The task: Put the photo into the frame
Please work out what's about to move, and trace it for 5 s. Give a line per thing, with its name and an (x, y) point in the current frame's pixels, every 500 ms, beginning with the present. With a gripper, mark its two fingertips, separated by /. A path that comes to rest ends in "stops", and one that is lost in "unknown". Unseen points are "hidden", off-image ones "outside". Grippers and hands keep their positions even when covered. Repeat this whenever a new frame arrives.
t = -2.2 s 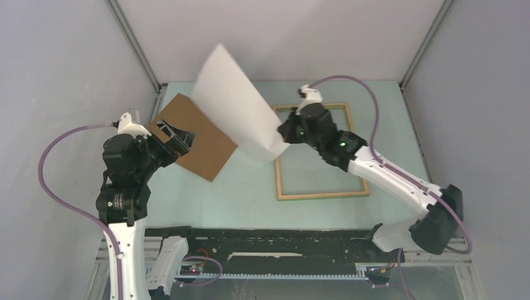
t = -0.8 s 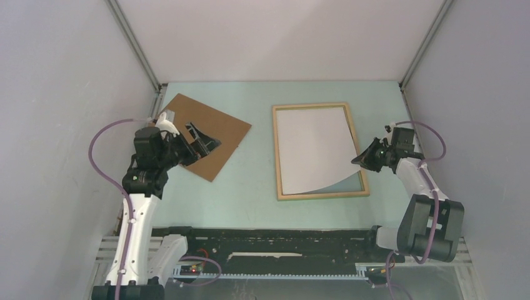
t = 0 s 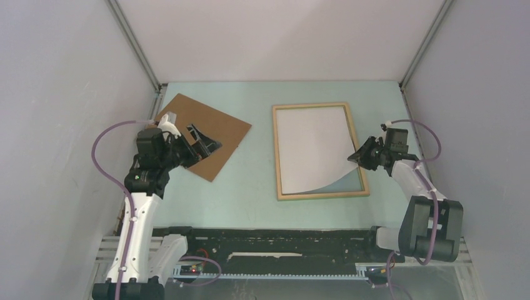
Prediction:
brown backing board: (195, 134) (195, 134) (195, 134) (195, 134) (195, 134) (193, 134) (202, 137) (207, 140) (207, 137) (210, 130) (215, 121)
robot's left gripper: (204, 153)/(220, 144) (203, 154)/(219, 144) (190, 165)/(211, 155) (190, 190)/(201, 170) (192, 187)/(201, 167) (196, 178)/(203, 158) (191, 177)/(201, 158) (185, 174)/(195, 156) (184, 170)/(195, 152) (189, 155)/(199, 138) (202, 139)/(210, 125)
robot's right gripper: (349, 158)/(352, 160) (359, 158)/(374, 165) (290, 145)/(305, 145) (239, 119)/(251, 119) (244, 119)/(254, 121) (242, 122)/(248, 124) (251, 137)/(257, 139) (254, 159)/(260, 160) (253, 162)/(259, 163) (252, 163)/(258, 164) (247, 160)/(253, 161)

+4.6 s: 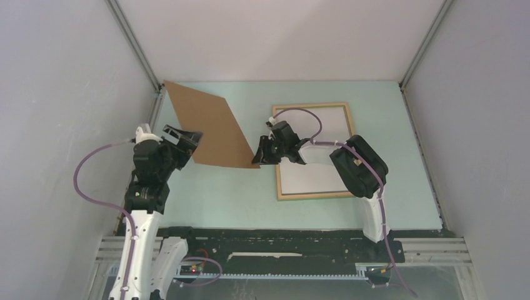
brown backing board: (211, 127) (216, 120) (216, 122) (216, 122) (215, 123) (215, 126) (219, 128) (220, 129) (211, 122) (205, 118) (238, 110)
robot's left gripper: (192, 149)/(202, 134) (205, 138)/(213, 124) (219, 152)/(228, 138) (213, 156)/(219, 150) (211, 148)/(211, 148) (205, 146)/(205, 146) (205, 141)/(205, 141) (205, 139)/(205, 139) (202, 135)/(202, 135) (201, 134)/(202, 132) (194, 125)/(213, 112)
robot's right gripper: (252, 163)/(258, 164) (248, 160)/(254, 160) (244, 162)/(253, 159) (244, 159)/(252, 156) (248, 160)/(260, 154) (245, 173)/(256, 161) (235, 170)/(244, 159) (229, 164)/(243, 154) (218, 151)/(226, 146) (219, 148)/(219, 148) (260, 136)/(260, 136)

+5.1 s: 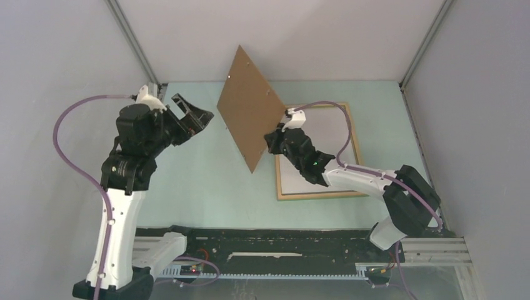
brown backing board: (251, 108) (259, 123) (264, 134) (265, 134) (265, 134) (265, 134) (264, 135) (264, 136) stops
robot's left gripper: (193, 126)/(212, 113) (213, 168)/(220, 150) (212, 155)/(221, 138) (222, 150)/(233, 134) (227, 155)/(238, 138) (224, 149)/(235, 133) (213, 145)/(223, 127) (215, 171)/(223, 154) (232, 176)/(237, 160) (241, 167)/(241, 158) (238, 154)/(238, 153)
robot's right gripper: (267, 136)/(267, 136) (286, 144)/(286, 144) (291, 152)/(291, 152) (291, 152)/(291, 152) (291, 152)/(291, 152) (291, 153)/(291, 153) (290, 153)/(290, 153) (290, 154)/(290, 154) (291, 157)/(291, 157) stops

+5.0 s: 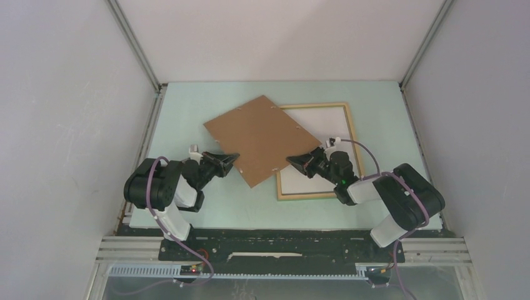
brown backing board: (261, 138) (264, 138) (267, 138) (270, 136) (275, 132) (280, 132) (286, 132) stops
robot's left gripper: (238, 154)/(238, 154) (242, 150)/(242, 150) (244, 145)/(244, 145) (246, 145)/(246, 145) (248, 140)/(248, 140) (251, 140)/(251, 140) stops
robot's right gripper: (287, 159)/(287, 159) (305, 167)/(316, 171) (342, 160)/(355, 168) (334, 153)/(344, 160) (323, 144)/(329, 152) (327, 126)/(331, 135) (332, 93)/(344, 99) (317, 106)/(330, 110) (317, 107)/(330, 110) (314, 116)/(329, 115) (323, 112)/(338, 112)

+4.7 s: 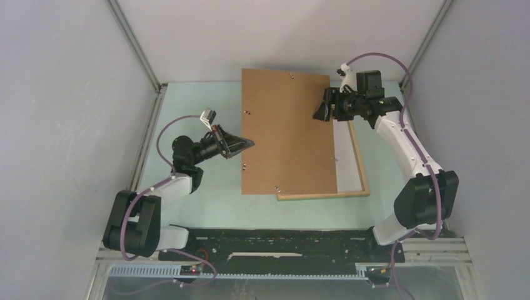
brown backing board: (289, 133) (289, 133) (290, 132) (291, 132) (290, 132) (289, 132) (289, 131) (294, 135) (299, 138) (304, 142) (308, 143)
robot's left gripper: (254, 142)/(254, 142) (254, 142)/(254, 142) (254, 142)/(254, 142) (255, 141)/(255, 141) (254, 141)/(254, 141) (254, 139)/(254, 139) (254, 138)/(254, 138) (254, 140)/(254, 140) (269, 152)/(269, 152) (278, 147)/(278, 147) (284, 148)/(284, 148)
robot's right gripper: (315, 117)/(330, 116) (320, 110)/(335, 110) (316, 112)/(333, 113) (318, 146)/(337, 149) (313, 155)/(332, 158) (315, 157)/(335, 161) (311, 160)/(331, 163) (337, 148)/(358, 155) (350, 140)/(369, 150) (349, 145)/(366, 157) (353, 150)/(364, 162)

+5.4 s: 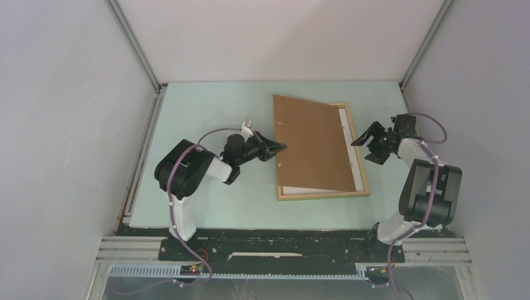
brown backing board: (311, 143) (315, 145) (311, 141) (304, 136) stops
robot's left gripper: (286, 146)/(286, 146) (290, 148)/(290, 148) (290, 145)/(290, 145) (274, 138)/(274, 138) (270, 143)/(270, 143) stops
robot's right gripper: (353, 144)/(365, 157) (351, 149)/(361, 160) (351, 147)/(361, 158) (344, 139)/(356, 150) (337, 109)/(354, 117) (331, 115)/(349, 121) (332, 116)/(350, 122) (331, 117)/(349, 123) (328, 119)/(346, 125) (324, 121)/(343, 126) (329, 129)/(350, 134)

